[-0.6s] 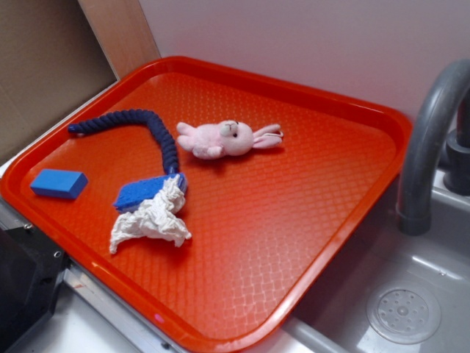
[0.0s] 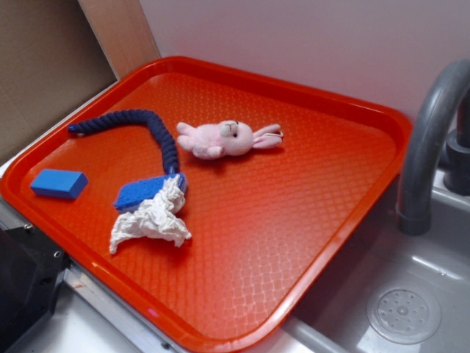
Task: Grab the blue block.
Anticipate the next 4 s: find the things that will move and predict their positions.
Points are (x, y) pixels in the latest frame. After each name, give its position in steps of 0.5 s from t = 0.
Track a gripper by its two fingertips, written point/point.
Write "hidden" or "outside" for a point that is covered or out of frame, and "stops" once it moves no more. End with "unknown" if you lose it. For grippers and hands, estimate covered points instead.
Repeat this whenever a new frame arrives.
blue block: (59, 184) (59, 184) (59, 184) (59, 184) (59, 184) (59, 184) (59, 184) (54, 174) (38, 145)
robot's right gripper: outside (28, 67)/(2, 103) (63, 109)/(39, 143) (83, 149)/(59, 185) (85, 157)/(63, 192) (88, 162)/(64, 199) (90, 171)/(69, 200) (86, 168)/(68, 196) (67, 82)/(72, 106)

